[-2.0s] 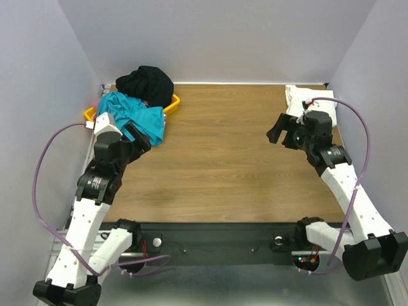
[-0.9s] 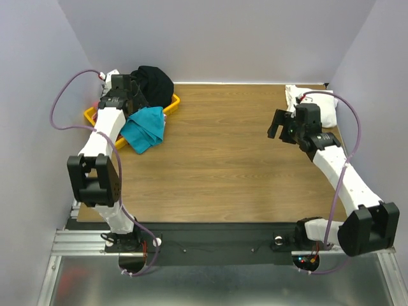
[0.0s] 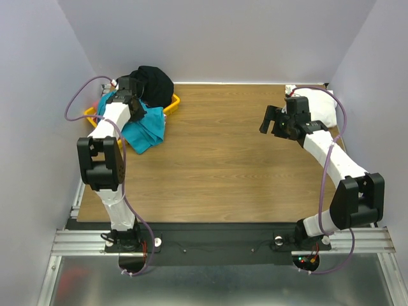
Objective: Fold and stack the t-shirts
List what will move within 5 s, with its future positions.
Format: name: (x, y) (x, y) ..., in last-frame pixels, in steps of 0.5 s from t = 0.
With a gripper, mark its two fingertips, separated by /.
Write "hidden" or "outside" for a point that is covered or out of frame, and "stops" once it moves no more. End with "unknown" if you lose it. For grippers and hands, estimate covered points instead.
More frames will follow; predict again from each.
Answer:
teal t-shirt: (133, 120) (130, 110) (178, 116) (212, 158) (217, 170) (217, 170) (217, 170) (217, 169) (219, 167) (225, 159) (227, 156)
robot's left gripper: (140, 118)/(140, 118) (147, 72)/(147, 72) (180, 42)/(180, 42) (199, 99)/(211, 95) (167, 151)/(185, 145) (164, 158)/(182, 153) (163, 162)/(180, 158) (161, 162)/(179, 158) (162, 161)/(179, 157) (167, 155)/(184, 151) (170, 164)/(186, 159)
robot's right gripper: (263, 128)/(282, 133) (263, 127)/(282, 132) (263, 121)/(283, 126) (270, 121)/(291, 126) (261, 151)/(280, 155) (257, 172)/(275, 176) (259, 180)/(275, 184) (262, 176)/(262, 176) (266, 155)/(266, 155) (265, 130)/(274, 133) (265, 147)/(280, 152)

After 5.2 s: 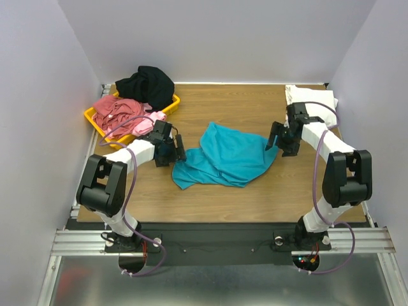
teal t-shirt: (227, 156) (227, 156) (224, 157) (229, 151) (233, 144) (231, 154) (231, 154) (231, 154) (232, 153) (234, 152) (217, 153)
robot's left gripper: (169, 164)/(185, 159) (167, 166)/(184, 162) (177, 168)/(177, 168) (176, 142)/(176, 142) (172, 130)/(172, 130) (170, 136)/(186, 130) (173, 175)/(187, 172) (185, 177)/(201, 175) (190, 177)/(190, 177) (189, 155)/(189, 155) (168, 133)/(168, 133)
robot's right gripper: (267, 149)/(282, 155) (266, 150)/(280, 156) (271, 152)/(271, 152) (282, 135)/(282, 135) (307, 115)/(307, 115) (279, 137)/(293, 143) (277, 146)/(292, 152) (274, 145)/(289, 151) (275, 144)/(291, 151) (284, 146)/(299, 154) (282, 146)/(297, 154)

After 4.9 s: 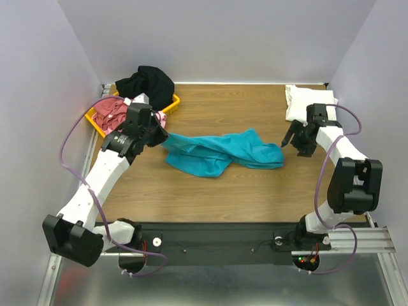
teal t-shirt: (221, 152) (217, 153) (217, 154) (220, 150) (224, 144) (228, 139) (219, 144) (217, 145) stops
robot's left gripper: (168, 135)/(168, 135) (172, 136)/(172, 136) (173, 138)/(173, 138) (165, 129)/(165, 129) (144, 94)/(144, 94) (156, 146)/(156, 146) (157, 154)/(157, 154) (158, 157)/(158, 157) stops
robot's right gripper: (283, 146)/(297, 154) (275, 134)/(287, 142) (263, 146)/(272, 151) (273, 122)/(273, 122) (300, 77)/(300, 77) (292, 101)/(292, 101) (270, 130)/(279, 136) (266, 139)/(274, 144) (265, 142)/(273, 146) (265, 147)/(272, 151) (267, 144)/(275, 148)

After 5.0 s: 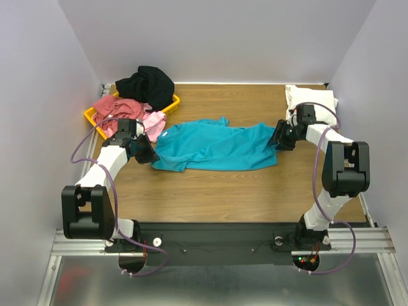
teal t-shirt: (216, 147) (216, 147) (216, 147) (217, 145) (227, 131) (240, 114) (249, 142) (231, 143) (235, 92) (269, 111) (261, 155)
robot's left gripper: (159, 158)/(159, 158) (159, 158)/(159, 158) (159, 158)/(159, 158) (158, 156)/(158, 156) (151, 117)/(151, 117) (140, 92)/(140, 92) (133, 76)/(133, 76) (167, 82)/(167, 82) (162, 68)/(162, 68) (144, 79)/(144, 79) (157, 83)/(157, 83)
robot's right gripper: (267, 144)/(275, 148) (266, 147)/(272, 149) (267, 151)/(270, 153) (267, 147)/(267, 147) (287, 103)/(287, 103) (346, 75)/(346, 75) (392, 61)/(392, 61) (318, 79)/(318, 79) (329, 61)/(329, 61) (402, 58)/(402, 58) (401, 74)/(401, 74)

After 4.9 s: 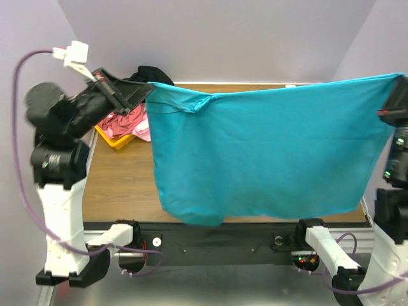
teal t-shirt: (264, 152) (239, 180) (236, 185) (236, 185) (236, 185) (235, 171) (228, 152) (228, 148) stops
robot's left gripper: (154, 82)/(154, 82) (189, 104)/(201, 96) (188, 99)/(203, 93) (193, 150)/(209, 143) (193, 152)/(209, 146) (195, 139)/(209, 132) (190, 119)/(204, 113) (186, 118)/(201, 112) (170, 143)/(190, 140) (170, 198)/(189, 192) (174, 210)/(190, 205)
robot's right gripper: outside (307, 115)/(311, 117) (291, 104)/(309, 111) (273, 137)/(288, 144) (270, 146)/(284, 152) (269, 133)/(282, 140) (265, 120)/(278, 127) (261, 116)/(273, 123) (269, 112)/(283, 119) (276, 155)/(292, 165) (277, 154)/(293, 164)

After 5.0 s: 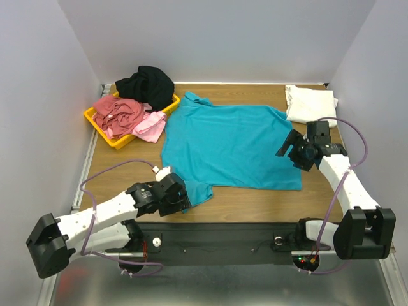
teal t-shirt: (228, 148) (228, 148) (228, 148) (228, 148) (229, 148) (229, 148) (229, 148) (230, 149) (230, 149) (234, 144) (235, 140)
robot's left gripper: (175, 210)/(190, 205) (174, 209)/(188, 206) (184, 208)/(185, 208) (188, 202)/(188, 202) (188, 202)/(188, 202) (187, 203)/(187, 203) (187, 203)/(187, 203) (185, 203)/(185, 203) (186, 197)/(186, 197) (187, 167)/(187, 167) (192, 146)/(192, 146)
robot's right gripper: (277, 154)/(293, 164) (277, 155)/(293, 165) (277, 157)/(294, 168) (288, 166)/(306, 178) (289, 180)/(302, 192) (297, 184)/(306, 195) (299, 186)/(307, 195) (302, 191)/(302, 191) (303, 186)/(303, 186) (303, 169)/(303, 169) (301, 151)/(301, 151)

